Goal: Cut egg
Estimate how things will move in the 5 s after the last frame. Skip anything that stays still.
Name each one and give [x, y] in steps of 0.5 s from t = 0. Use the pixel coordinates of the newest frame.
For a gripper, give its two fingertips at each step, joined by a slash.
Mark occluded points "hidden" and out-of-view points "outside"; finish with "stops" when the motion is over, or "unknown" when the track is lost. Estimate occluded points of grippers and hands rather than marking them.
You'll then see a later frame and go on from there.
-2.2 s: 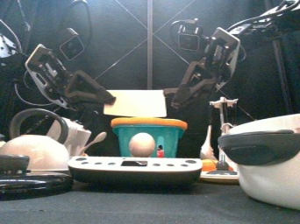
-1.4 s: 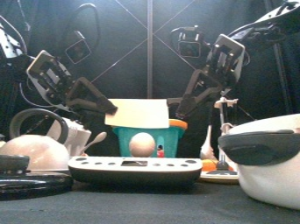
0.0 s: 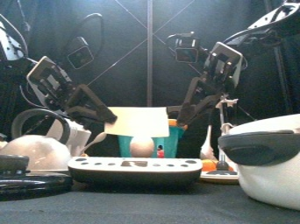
cream rectangular cutter: [136, 122] [136, 122] [135, 121] [136, 121] [137, 118] [137, 114] [137, 116] stops
right gripper: [180, 125]/[167, 109] [177, 123]/[165, 108] [176, 121]/[164, 107] [177, 120]/[165, 106] [177, 117]/[165, 103] [177, 113]/[166, 99] [178, 116]/[166, 102] [178, 120]/[166, 105] stops

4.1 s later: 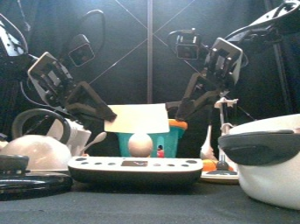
cream rectangular cutter: [136, 118] [137, 118] [137, 119] [137, 119] [137, 121] [137, 125] [137, 128] [137, 130] [136, 134] stops
left gripper: [116, 117]/[114, 120] [116, 118]/[114, 120] [116, 118]/[114, 121] [116, 118]/[114, 121] [116, 120]/[114, 123] [117, 124]/[114, 127] [117, 127]/[114, 130] [116, 128]/[114, 131] [115, 134]/[113, 137] stops
right gripper: [178, 120]/[166, 105] [178, 120]/[166, 105] [178, 120]/[166, 105] [179, 120]/[166, 105] [179, 122]/[166, 107] [181, 128]/[167, 112] [181, 132]/[167, 117] [181, 135]/[167, 119] [181, 138]/[167, 122] stops

